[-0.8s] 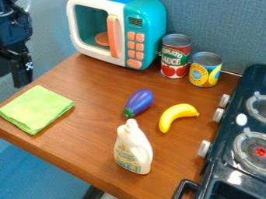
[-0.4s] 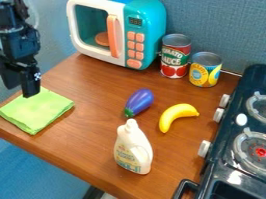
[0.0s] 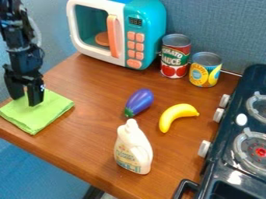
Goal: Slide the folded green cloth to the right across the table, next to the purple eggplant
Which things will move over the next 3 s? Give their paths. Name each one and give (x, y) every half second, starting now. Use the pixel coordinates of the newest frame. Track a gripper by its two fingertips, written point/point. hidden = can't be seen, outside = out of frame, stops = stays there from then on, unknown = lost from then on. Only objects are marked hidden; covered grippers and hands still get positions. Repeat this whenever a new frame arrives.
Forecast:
folded green cloth: (36, 109) (48, 104) (61, 100) (72, 96) stops
black robot gripper: (17, 98)/(35, 105) (29, 97)/(48, 102) (45, 91)/(66, 95) (63, 80)/(84, 84) (59, 71)/(81, 76) (60, 74)/(83, 80) (61, 75)/(83, 83)

